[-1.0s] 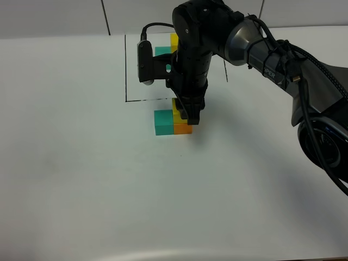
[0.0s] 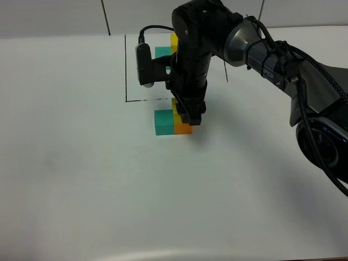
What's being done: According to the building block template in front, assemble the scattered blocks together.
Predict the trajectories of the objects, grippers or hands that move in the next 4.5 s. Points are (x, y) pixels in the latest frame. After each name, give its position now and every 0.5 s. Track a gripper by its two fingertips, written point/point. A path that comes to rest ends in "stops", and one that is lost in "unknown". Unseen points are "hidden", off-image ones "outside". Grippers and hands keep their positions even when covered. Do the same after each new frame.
black robot gripper: (186, 122)/(184, 103) (191, 100)/(188, 83) (279, 56)/(276, 41) outside outside outside outside outside outside outside

